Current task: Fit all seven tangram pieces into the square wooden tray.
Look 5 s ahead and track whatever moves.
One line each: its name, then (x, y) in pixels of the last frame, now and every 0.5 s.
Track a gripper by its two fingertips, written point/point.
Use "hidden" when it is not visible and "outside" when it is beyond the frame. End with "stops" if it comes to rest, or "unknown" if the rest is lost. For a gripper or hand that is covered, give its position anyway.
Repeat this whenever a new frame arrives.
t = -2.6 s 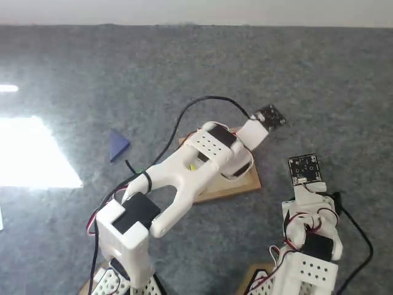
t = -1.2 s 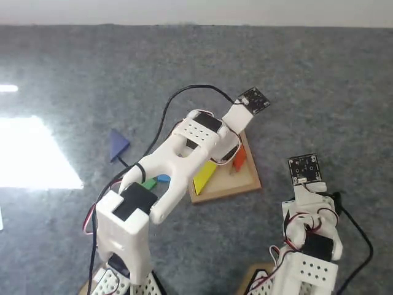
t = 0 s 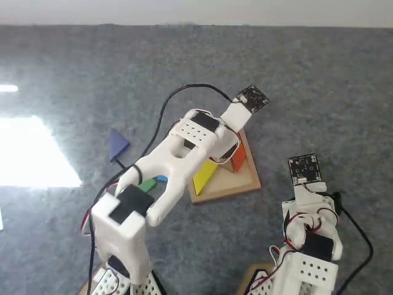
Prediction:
green square piece: (146, 185) (146, 185) (146, 185) (145, 185) (148, 182) (152, 176) hidden (228, 175) (228, 174) (224, 178) (222, 181)
left gripper: (216, 152)/(221, 157) (148, 159)/(155, 164) (133, 184)/(148, 198) (135, 183)/(151, 197) (141, 178)/(156, 192) (169, 173)/(184, 187) (207, 174)/(222, 187) (217, 173)/(234, 187) (221, 172)/(239, 186) (220, 171)/(238, 184) (214, 180)/(223, 189)

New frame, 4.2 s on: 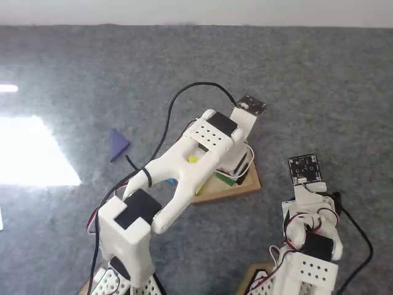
green square piece: (228, 174) (222, 181) (222, 181) (222, 180) (222, 179) stops
purple triangle piece: (118, 144) (118, 144) (118, 144) (118, 144) (118, 144) (118, 144) (118, 144) (118, 144) (116, 147) (114, 150) (112, 153)
left gripper: (222, 171)/(239, 184) (219, 171)/(237, 184) (216, 183)/(225, 192) (222, 184)/(230, 193) (224, 170)/(232, 178) (222, 178)/(230, 186) (207, 155)/(215, 162) (145, 142)/(156, 148) (120, 140)/(132, 146) (112, 138)/(124, 145) (105, 137)/(116, 144)

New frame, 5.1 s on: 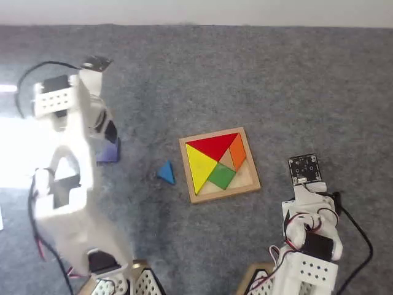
purple triangle piece: (111, 154) (111, 154) (112, 156) (112, 155) (112, 154) (112, 156) (112, 164) (124, 153) hidden hidden (244, 167)
left gripper: (103, 136)/(115, 144) (106, 153)/(123, 164) (107, 150)/(124, 161) (106, 152)/(125, 169) (104, 155)/(125, 179) (104, 156)/(122, 174) (107, 161)/(123, 176) (119, 149)/(135, 163) (199, 158)/(214, 171) (234, 156)/(248, 170) (241, 162)/(259, 172)
right gripper: (298, 198)/(305, 197) (298, 198)/(305, 197) (298, 198)/(305, 197) (298, 198)/(305, 197) (298, 198)/(305, 197) (298, 198)/(305, 197) (298, 198)/(305, 197) (298, 198)/(305, 197) (327, 206)/(335, 207) (343, 216)/(350, 218) (345, 218)/(352, 219)

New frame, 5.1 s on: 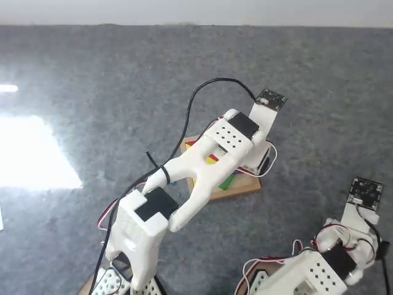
purple triangle piece: (244, 167) (244, 169) (242, 171) (243, 173) (245, 175) (246, 177) (245, 177) stops
left gripper: (241, 163)/(260, 173) (242, 167)/(262, 172) (239, 168)/(261, 172) (236, 165)/(256, 169) (233, 162)/(251, 167) (230, 160)/(246, 164) (240, 161)/(251, 167) (240, 166)/(250, 171) (237, 168)/(246, 174) (238, 169)/(247, 175) (241, 166)/(249, 171)

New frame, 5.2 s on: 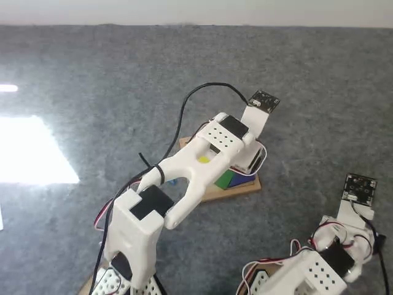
left gripper: (241, 165)/(250, 170) (243, 163)/(252, 168) (232, 156)/(241, 162) (171, 124)/(183, 129) (135, 167)/(149, 173) (146, 171)/(161, 176) (157, 175)/(174, 179) (158, 172)/(174, 176) (198, 169)/(201, 184) (205, 178)/(206, 192) (207, 179)/(207, 193)
right gripper: (340, 214)/(348, 216) (340, 214)/(348, 216) (339, 214)/(347, 216) (332, 211)/(339, 212) (318, 208)/(325, 208) stops

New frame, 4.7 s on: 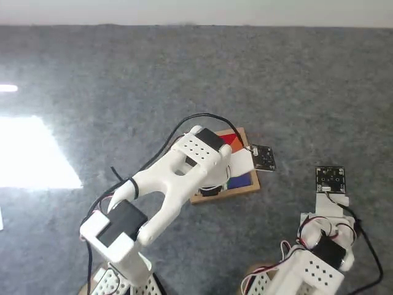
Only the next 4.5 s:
left gripper: (208, 181)/(208, 195) (206, 178)/(207, 192) (205, 174)/(205, 188) (202, 169)/(204, 183) (184, 164)/(192, 174) (134, 176)/(143, 180) (125, 190)/(133, 193) (127, 193)/(134, 196) stops
right gripper: (318, 208)/(325, 208) (318, 208)/(325, 208) (318, 208)/(325, 208) (318, 208)/(325, 208) (317, 207)/(324, 207) (308, 204)/(316, 204) (296, 199)/(303, 198) (302, 199)/(309, 199) (305, 200)/(313, 200) (305, 200)/(313, 200)

